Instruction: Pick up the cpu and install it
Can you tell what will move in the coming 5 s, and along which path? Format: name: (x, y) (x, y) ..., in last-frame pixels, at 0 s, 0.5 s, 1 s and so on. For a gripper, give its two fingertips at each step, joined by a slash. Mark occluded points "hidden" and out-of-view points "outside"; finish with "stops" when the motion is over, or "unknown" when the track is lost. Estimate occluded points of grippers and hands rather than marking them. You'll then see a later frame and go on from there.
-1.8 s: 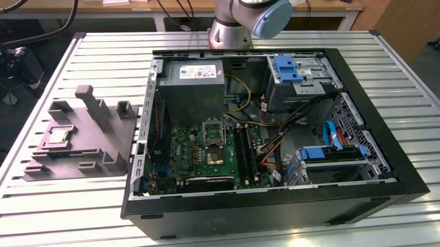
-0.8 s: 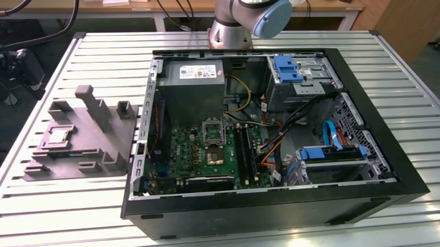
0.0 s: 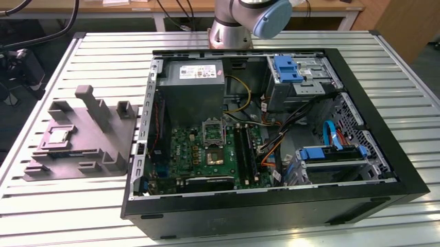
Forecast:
gripper: (43, 101)/(12, 102) (44, 102)/(13, 103) (45, 103)/(15, 104) (46, 103)/(15, 104) (46, 105)/(15, 106) (48, 107)/(17, 108) (49, 109)/(19, 110) (50, 110)/(20, 111) stops

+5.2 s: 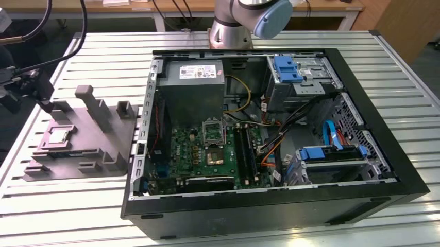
gripper: (53, 114)/(24, 115) (54, 119)/(25, 120) (57, 121)/(28, 122) (60, 124)/(32, 124) (61, 126)/(33, 126) (63, 127)/(35, 129) (66, 128)/(38, 130) (68, 130)/(41, 132) (70, 132)/(43, 133) (72, 134)/(46, 136) (74, 136)/(48, 138)

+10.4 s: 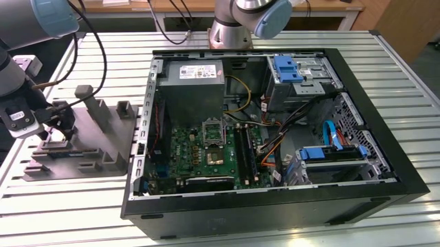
silver square CPU: (58, 137) (57, 136) (57, 136) (57, 136) (57, 135) (55, 134) (53, 132) (52, 130) (51, 130) (50, 129) (48, 127)
gripper: (73, 139)/(51, 140) (72, 139)/(53, 141) (72, 139)/(53, 141) (71, 139)/(53, 141) (70, 139)/(54, 140) (69, 138)/(53, 139) (68, 136)/(51, 137) (66, 134)/(49, 136) stops

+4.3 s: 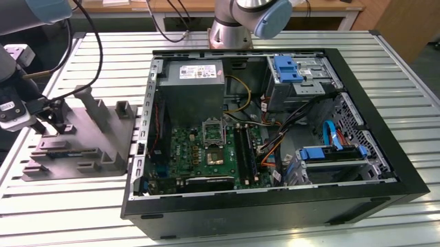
silver square CPU: (51, 130) (49, 128) (47, 126) (46, 125) (44, 123) (44, 122) (43, 122) (43, 121) (42, 121) (40, 118) (37, 116)
gripper: (65, 134)/(49, 135) (65, 133)/(48, 134) (63, 132)/(47, 133) (61, 130)/(44, 131) (59, 128)/(42, 129) (58, 126)/(41, 127) (57, 126)/(40, 127) (57, 126)/(40, 127) (57, 125)/(39, 126) stops

